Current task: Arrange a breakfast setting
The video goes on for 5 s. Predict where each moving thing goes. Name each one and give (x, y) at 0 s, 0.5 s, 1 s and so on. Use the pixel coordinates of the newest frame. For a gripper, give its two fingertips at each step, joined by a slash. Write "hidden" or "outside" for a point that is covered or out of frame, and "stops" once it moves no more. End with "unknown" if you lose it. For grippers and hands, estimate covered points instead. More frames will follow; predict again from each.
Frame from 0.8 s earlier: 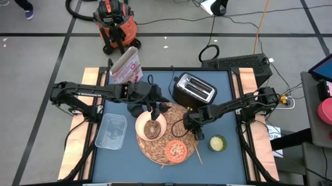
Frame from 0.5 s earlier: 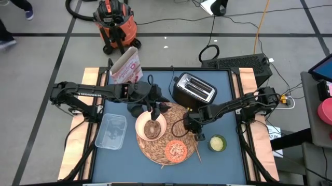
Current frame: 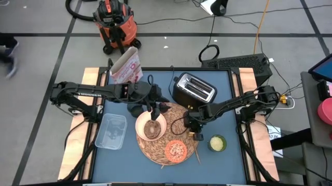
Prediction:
robot's left gripper: (169, 101)/(170, 107) (169, 102)/(170, 107) (169, 102)/(170, 107) (169, 104)/(170, 110) (169, 106)/(169, 112) (169, 106)/(169, 112) (162, 103)/(162, 110) (139, 95)/(139, 102) (132, 100)/(131, 107) (130, 103)/(130, 109) (130, 104)/(129, 110)
robot's right gripper: (191, 131)/(191, 130) (191, 131)/(191, 130) (191, 130)/(191, 130) (190, 130)/(191, 130) (190, 132)/(192, 128) (189, 129)/(191, 125) (192, 122)/(193, 117) (202, 114)/(202, 110) (210, 112)/(208, 106) (212, 111)/(210, 105) (221, 108)/(219, 103)

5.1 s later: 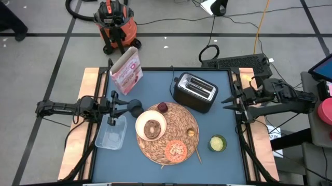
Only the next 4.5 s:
robot's right gripper: (222, 108)/(220, 104) (224, 108)/(223, 107) (224, 107)/(224, 107) (212, 105)/(212, 105) (208, 105)/(208, 105) (207, 106)/(207, 106) stops

